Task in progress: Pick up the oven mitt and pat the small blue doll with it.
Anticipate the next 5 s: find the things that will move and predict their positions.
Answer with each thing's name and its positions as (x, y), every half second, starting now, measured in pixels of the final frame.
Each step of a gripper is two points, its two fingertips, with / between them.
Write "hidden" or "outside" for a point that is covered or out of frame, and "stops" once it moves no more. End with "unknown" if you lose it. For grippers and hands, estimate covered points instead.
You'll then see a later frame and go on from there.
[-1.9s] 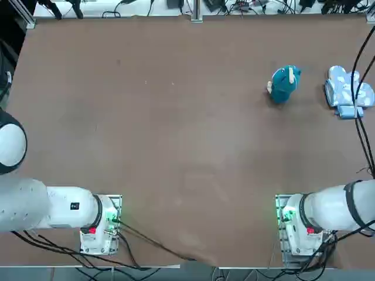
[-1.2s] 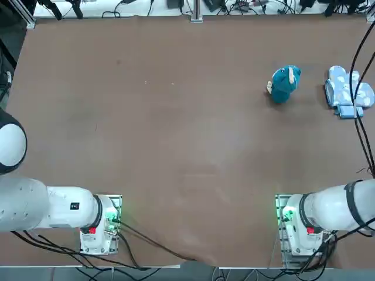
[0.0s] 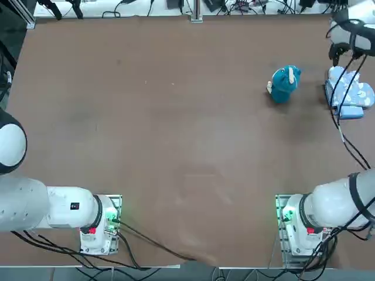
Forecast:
light blue patterned oven mitt: (349, 92) (349, 92) (349, 92) (349, 92) (350, 92) (354, 88) (356, 77) (344, 68) (326, 62) (312, 58) (306, 48)
right gripper: (335, 66)/(355, 63) (329, 78)/(350, 77) (326, 88)/(346, 88) (328, 91)/(345, 91) (332, 91)/(340, 92) (340, 83)/(345, 83) (348, 66)/(353, 67) (343, 53)/(348, 54) (332, 44)/(336, 46) (318, 40)/(323, 43) (313, 30)/(317, 32)

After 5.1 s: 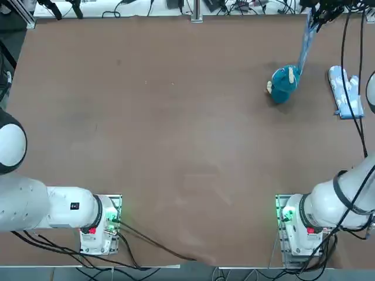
light blue patterned oven mitt: (305, 44) (314, 52) (313, 59) (304, 60) (305, 50) (321, 57) (312, 65) (305, 60) (317, 54) (352, 55) (373, 60)
right gripper: (312, 26)/(316, 29) (319, 32)/(324, 35) (322, 37)/(328, 40) (308, 40)/(313, 43) (308, 33)/(314, 36) (321, 40)/(326, 42) (314, 44)/(319, 46) (307, 40)/(313, 43) (321, 33)/(327, 36) (352, 33)/(356, 35) (369, 47)/(373, 48)

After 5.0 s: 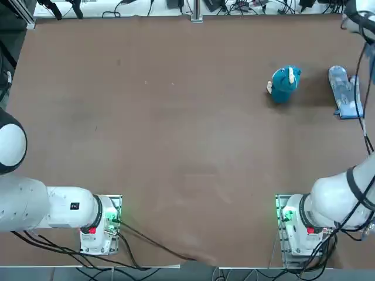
light blue patterned oven mitt: (373, 60) hidden hidden hidden (360, 84) (357, 85) (355, 85) stops
right gripper: (369, 47)/(373, 48) outside outside outside (343, 78)/(348, 79) (336, 79)/(343, 80) (332, 81)/(343, 81) (324, 73)/(342, 70) (326, 50)/(345, 44) (332, 30)/(351, 26) (339, 10)/(358, 8)

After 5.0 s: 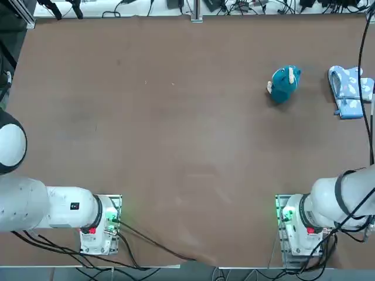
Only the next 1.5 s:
right gripper: (339, 10)/(358, 8) (334, 6)/(355, 6) (325, 11)/(347, 11) (325, 13)/(347, 12)

